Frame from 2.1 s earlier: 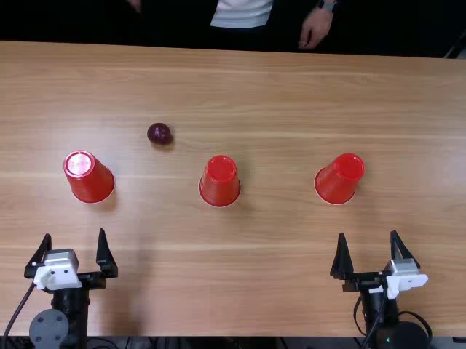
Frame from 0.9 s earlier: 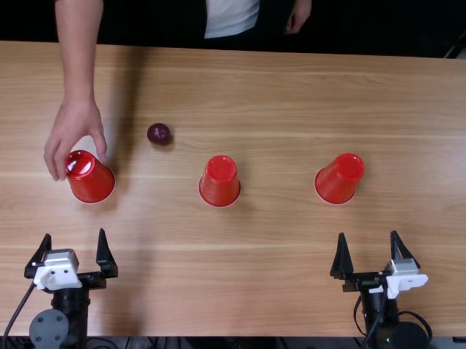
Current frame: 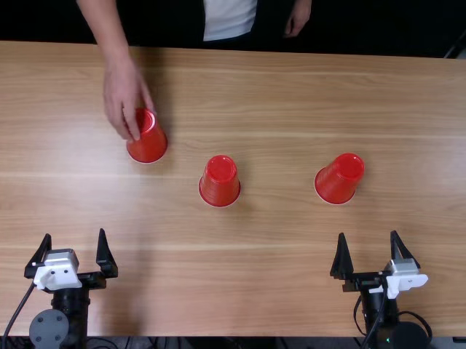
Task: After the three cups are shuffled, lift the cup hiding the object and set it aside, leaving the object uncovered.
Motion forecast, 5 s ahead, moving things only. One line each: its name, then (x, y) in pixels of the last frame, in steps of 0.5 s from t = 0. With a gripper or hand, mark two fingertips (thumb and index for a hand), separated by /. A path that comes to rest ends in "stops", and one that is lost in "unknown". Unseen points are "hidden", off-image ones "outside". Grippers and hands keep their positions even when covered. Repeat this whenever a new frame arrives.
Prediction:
red plastic cup: (146, 136) (98, 169) (89, 177) (106, 189) (163, 203) (212, 193) (199, 178) (162, 160) (131, 151) (116, 164) (101, 177)
red plastic cup: (220, 181) (220, 181) (220, 181) (208, 170) (159, 159) (109, 167) (119, 179) (164, 193) (200, 201) (211, 194) (221, 186)
hand on the left: (154, 113)/(137, 139) (102, 146)/(81, 170) (85, 136)/(66, 154) (110, 136)/(103, 169) (162, 153)/(164, 186) (195, 127)/(206, 155) (174, 98)/(183, 122) (153, 102)/(156, 126) (146, 107)/(145, 129) (178, 111)/(180, 128) (210, 116)/(215, 127)
hand on the right: (286, 33)/(290, 37) (282, 33)/(285, 37) (271, 38)/(272, 50) (215, 116)/(215, 140) (166, 117)/(155, 140) (135, 104)/(117, 128) (156, 108)/(144, 127) (178, 133)/(173, 162) (183, 146)/(181, 182) (143, 125)/(136, 160) (102, 105)/(90, 137)

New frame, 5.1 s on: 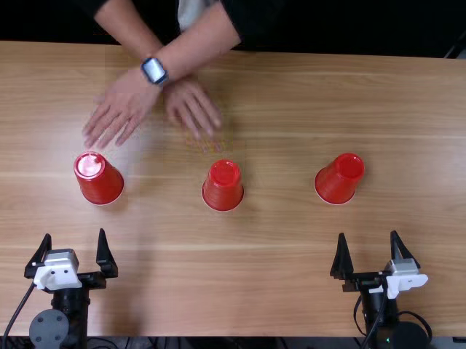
hand on the left: (214, 116)/(219, 127) (110, 35)/(103, 38) (112, 25)/(109, 33) (130, 23)/(128, 32) (136, 23)/(135, 33) (136, 25)/(135, 35) (136, 24)/(135, 33) (134, 21)/(133, 30) stops
hand on the right: (97, 102)/(84, 135) (254, 24)/(259, 33) (291, 42)/(290, 48) (296, 43)/(297, 48) (299, 42)/(301, 48) (296, 42)/(298, 47) (293, 40)/(296, 44) (292, 35)/(295, 40) (292, 33)/(295, 38) stops
robot's left gripper: (51, 234)/(102, 229) (51, 234)/(102, 229) (51, 234)/(102, 229) (52, 234)/(102, 229) (36, 226)/(93, 222) (20, 229)/(84, 226) (22, 236)/(86, 235) (28, 236)/(90, 235) (39, 199)/(96, 199) (53, 179)/(104, 179) (58, 168)/(107, 166)
robot's right gripper: (342, 233)/(392, 230) (342, 233)/(392, 230) (342, 233)/(392, 230) (344, 232)/(394, 230) (364, 228)/(422, 226) (366, 232)/(426, 228) (363, 236)/(420, 233) (359, 235)/(414, 233) (357, 212)/(410, 210) (353, 210)/(405, 208) (351, 210)/(403, 208)

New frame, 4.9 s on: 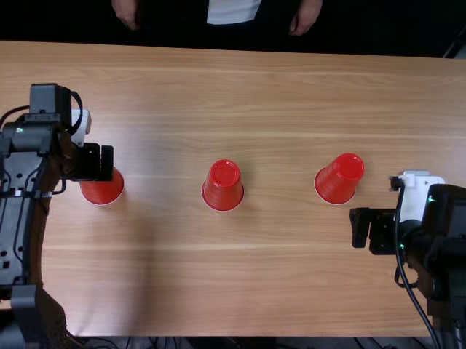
red plastic cup: (99, 179) (99, 179) (99, 179) (97, 177) (82, 165) (50, 160) (40, 175) (43, 190) stops
hand on the left: (136, 21)/(135, 30) (136, 19)/(135, 28) (137, 19)/(136, 28) (138, 20)/(136, 28) (138, 18)/(134, 27) (138, 19)/(133, 28) (139, 25)/(134, 35) (139, 31)/(134, 42) stops
hand on the right: (291, 31)/(294, 36) (289, 29)/(292, 33) (290, 26)/(293, 30) (289, 24)/(292, 29) (291, 23)/(294, 28) (292, 25)/(295, 30) (293, 33)/(296, 37) (294, 39)/(297, 43) stops
robot's left gripper: (57, 168)/(106, 168) (67, 171)/(114, 170) (71, 174)/(111, 173) (77, 176)/(105, 175) (63, 160)/(94, 155) (22, 166)/(53, 155) (16, 183)/(47, 172) (10, 192)/(51, 177) (2, 191)/(51, 173) (29, 194)/(85, 179) (46, 240)/(103, 230)
robot's right gripper: (352, 210)/(403, 208) (351, 210)/(403, 208) (351, 210)/(403, 208) (351, 210)/(403, 208) (352, 203)/(403, 201) (351, 203)/(402, 201) (351, 204)/(402, 202) (351, 204)/(402, 202) (350, 205)/(401, 203) (342, 208)/(392, 204) (346, 222)/(399, 217)

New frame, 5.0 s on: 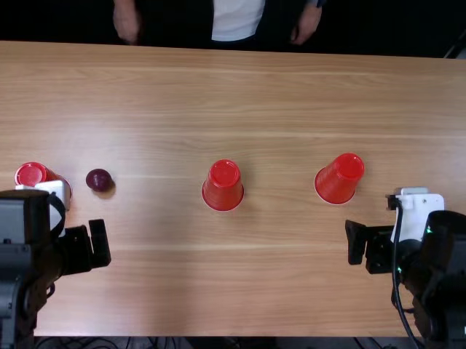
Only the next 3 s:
robot's left gripper: (46, 240)/(103, 230) (48, 263)/(103, 255) (47, 272)/(100, 264) (42, 271)/(93, 259) (38, 242)/(89, 232) (50, 236)/(101, 231) (51, 236)/(102, 232)
robot's right gripper: (346, 222)/(399, 217) (348, 257)/(403, 251) (348, 276)/(403, 270) (352, 276)/(407, 274) (368, 241)/(428, 242) (357, 231)/(412, 232) (350, 232)/(401, 233)

